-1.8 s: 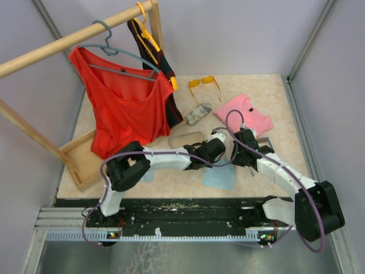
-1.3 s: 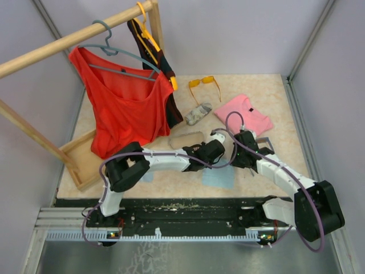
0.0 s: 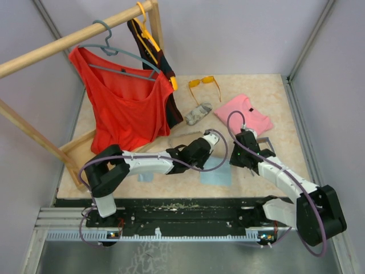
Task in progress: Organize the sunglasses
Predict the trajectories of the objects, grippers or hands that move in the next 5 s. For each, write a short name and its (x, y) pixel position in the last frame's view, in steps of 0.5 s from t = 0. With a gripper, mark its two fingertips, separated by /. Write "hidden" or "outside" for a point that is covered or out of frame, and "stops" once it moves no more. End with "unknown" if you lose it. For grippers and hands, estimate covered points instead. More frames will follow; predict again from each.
robot's left gripper: (205, 157)/(205, 157) (205, 162)/(205, 162) (204, 164)/(204, 164) (204, 167)/(205, 168) (203, 172)/(204, 173) (202, 174)/(204, 176) (200, 163)/(204, 165) (199, 164)/(202, 165) (203, 162)/(208, 165) (202, 166)/(207, 169) (205, 169)/(207, 170)
robot's right gripper: (231, 161)/(231, 161) (232, 164)/(232, 164) (231, 168)/(232, 168) (231, 169)/(232, 169) (230, 171)/(232, 171) (230, 170)/(234, 171) (229, 168)/(232, 169) (227, 166)/(229, 166) (227, 161)/(229, 161) stops

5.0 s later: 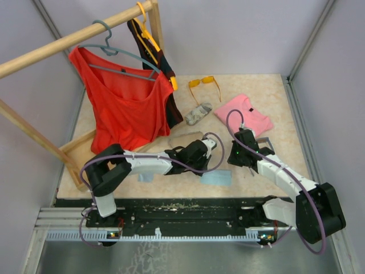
robot's left gripper: (205, 169)/(206, 170) (206, 171)/(207, 172) (206, 174)/(207, 175) (207, 178)/(207, 180) (206, 177)/(208, 180) (199, 163)/(204, 165) (196, 165)/(201, 167) (191, 164)/(196, 166) (168, 152)/(174, 152) (157, 151)/(162, 151) (169, 148)/(173, 148)
robot's right gripper: (228, 160)/(230, 161) (228, 160)/(230, 161) (228, 160)/(230, 161) (228, 161)/(230, 161) (229, 161)/(230, 161) (228, 162)/(237, 165) (230, 163)/(238, 166) (231, 166)/(238, 169) (223, 151)/(229, 153) (214, 136)/(216, 136) (207, 141)/(209, 141)

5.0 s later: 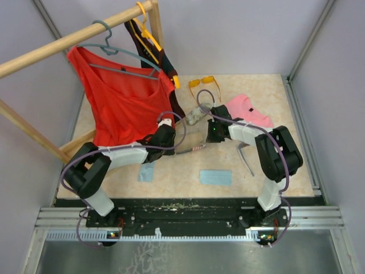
open glasses case with striped edge: (188, 143) (191, 143) (199, 144) stops
robot's left gripper: (169, 148)/(174, 148) (176, 149)/(180, 149) (179, 142)/(185, 143) (179, 139)/(187, 140) (176, 143)/(183, 144) (169, 153)/(186, 157) (180, 161)/(195, 166) (195, 165)/(207, 169) (195, 166)/(205, 170) stops
robot's right gripper: (207, 141)/(209, 141) (209, 146)/(211, 146) (218, 146)/(220, 146) (224, 146)/(227, 146) (228, 152)/(233, 153) (231, 162)/(236, 164) (233, 166)/(238, 169) (234, 170)/(238, 172) (229, 169)/(234, 171) (228, 169)/(232, 171) (230, 171)/(230, 171)

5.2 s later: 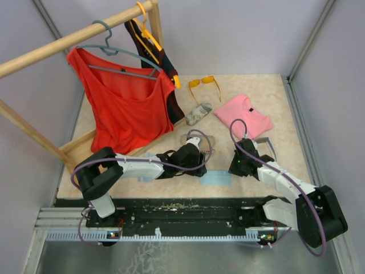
light blue cleaning cloth: (216, 178) (216, 178) (216, 178) (214, 177) (211, 176) (208, 175) stops
robot's left gripper: (196, 168)/(206, 171) (198, 172)/(204, 174) (200, 172)/(205, 173) (202, 171)/(202, 171) (199, 170)/(199, 170) (196, 166)/(196, 166) (193, 170)/(193, 170) stops
robot's right gripper: (230, 171)/(230, 171) (230, 171)/(230, 171) (230, 171)/(230, 171) (230, 171)/(230, 171) (228, 169)/(228, 170) (225, 167)/(225, 167) (220, 164)/(228, 166) (217, 166)/(225, 169) (216, 166)/(221, 168) (217, 167)/(219, 168) (219, 168)/(219, 168)

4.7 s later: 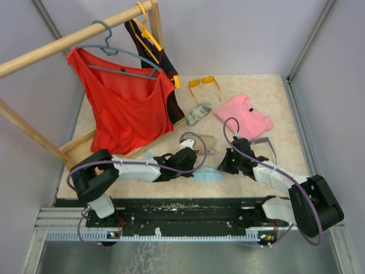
light blue cleaning cloth: (206, 175) (206, 173) (203, 166) (200, 154) (197, 148) (197, 146) (198, 145) stops
robot's left gripper: (193, 170)/(193, 170) (193, 169)/(193, 169) (190, 160)/(190, 160) (184, 150)/(184, 150) (183, 138)/(183, 138) (185, 140)/(185, 140) (185, 139)/(185, 139) stops
robot's right gripper: (218, 168)/(218, 168) (218, 166)/(218, 166) (215, 159)/(215, 159) (211, 149)/(211, 149) (209, 142)/(209, 142) (210, 141)/(211, 141) (211, 142)/(211, 142) (210, 139)/(210, 139) stops

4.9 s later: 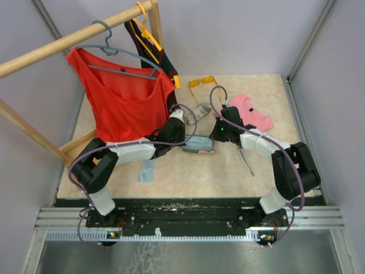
robot's left gripper: (184, 137)/(184, 137) (184, 136)/(184, 136) (184, 136)/(184, 136) (184, 136)/(185, 136) (183, 135)/(185, 136) (181, 134)/(184, 134) (176, 134)/(179, 134) (175, 158)/(175, 158) (173, 164)/(173, 164) (172, 163)/(172, 163) (171, 162)/(171, 162)
robot's right gripper: (210, 137)/(211, 137) (210, 137)/(211, 137) (211, 138)/(211, 138) (211, 137)/(211, 137) (209, 136)/(212, 137) (211, 136)/(215, 137) (211, 127)/(214, 127) (210, 133)/(211, 133) (210, 137)/(211, 137) (211, 142)/(212, 141) (210, 148)/(211, 147)

